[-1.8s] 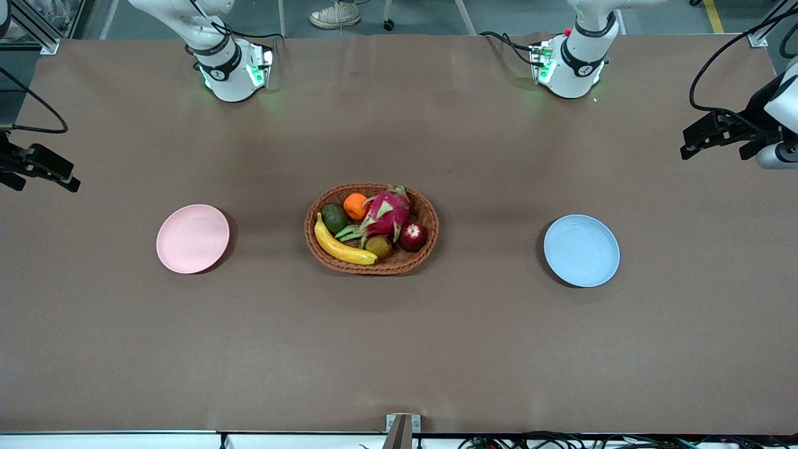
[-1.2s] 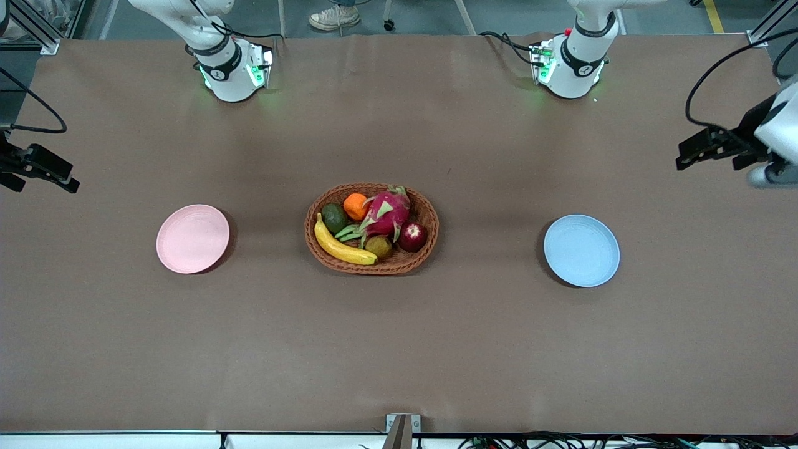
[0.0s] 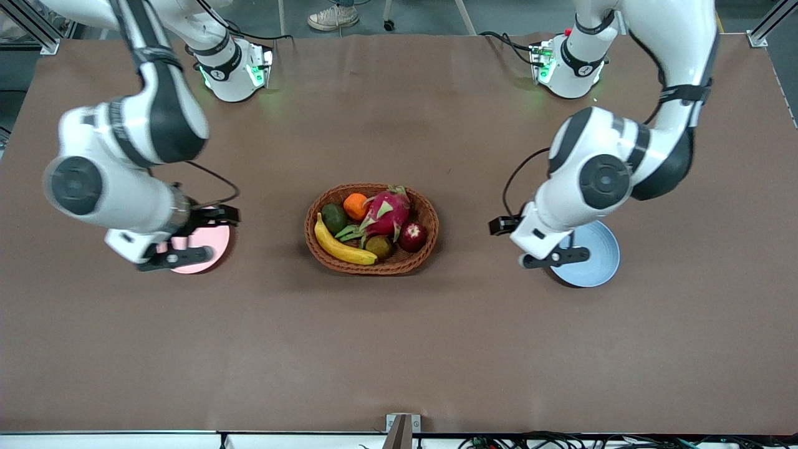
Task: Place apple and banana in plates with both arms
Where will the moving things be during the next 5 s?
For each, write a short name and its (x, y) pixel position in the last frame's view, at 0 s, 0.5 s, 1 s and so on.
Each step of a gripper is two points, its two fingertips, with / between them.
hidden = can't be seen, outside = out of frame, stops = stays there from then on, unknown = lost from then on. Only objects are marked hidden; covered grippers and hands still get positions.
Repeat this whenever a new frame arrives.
robot's left gripper: (496, 232)/(535, 227) (446, 242)/(479, 230) (410, 244)/(438, 227) (403, 242)/(428, 225) (403, 241)/(423, 228) stops
robot's right gripper: (197, 231)/(237, 224) (253, 234)/(290, 225) (287, 231)/(316, 224) (302, 224)/(327, 221) (313, 222)/(335, 220) (312, 220)/(334, 219) (304, 223)/(325, 223) (301, 216)/(323, 215) stops

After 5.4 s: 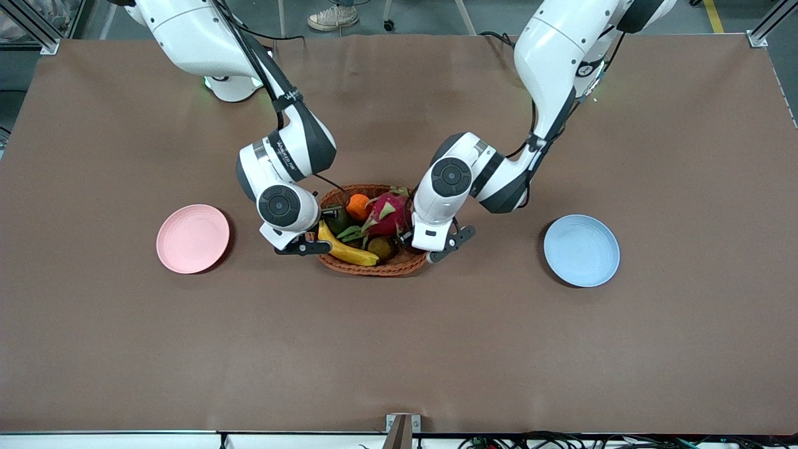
yellow banana: (344, 249) (345, 249) (345, 249) (345, 249) (345, 249) (345, 249) (342, 250) (319, 256) (297, 262) (258, 264) (185, 255)
dark red apple: (416, 238) (429, 244) (446, 250) (491, 251) (541, 252) (599, 252) (651, 250) (657, 247) (664, 243) (659, 239) (628, 235)
robot's left gripper: (407, 243)/(426, 230) (412, 244)/(431, 231) (439, 255)/(458, 239) (478, 259)/(499, 243) (538, 258)/(562, 245) (593, 256)/(620, 248) (653, 254)/(680, 249) (679, 250)/(706, 247) (674, 246)/(699, 243) (655, 243)/(678, 240) (623, 238)/(644, 234)
robot's right gripper: (305, 216)/(325, 215) (306, 216)/(325, 216) (308, 216)/(327, 215) (309, 217)/(327, 216) (310, 217)/(327, 217) (311, 218)/(327, 217) (314, 218)/(325, 217) (319, 218)/(322, 218) (311, 219)/(313, 219) (249, 227)/(252, 228) (175, 216)/(177, 217)

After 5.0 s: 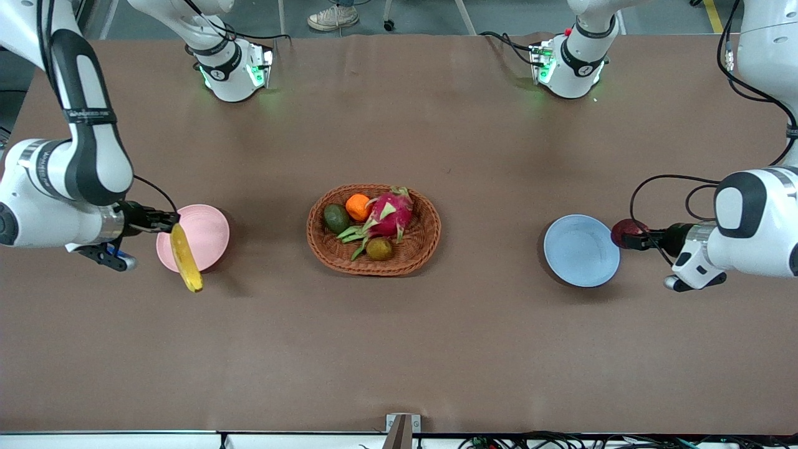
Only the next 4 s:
yellow banana: (185, 257) (189, 233) (185, 239) (195, 237) (203, 232) stops
dark red apple: (628, 234) (615, 236) (597, 241) (587, 244) (587, 249) stops
robot's left gripper: (625, 238)/(646, 234) (610, 239)/(631, 234) (592, 244)/(613, 239) (583, 249)/(603, 244) (582, 253)/(609, 247) (603, 252)/(636, 245) (659, 216)/(701, 208) (677, 168)/(726, 162) (663, 155)/(715, 153)
robot's right gripper: (177, 218)/(179, 219) (179, 198)/(181, 199) (175, 207)/(177, 207) (170, 204)/(182, 207) (98, 212)/(133, 217) (22, 222)/(68, 227) (15, 221)/(66, 226) (18, 200)/(68, 205) (24, 198)/(74, 202)

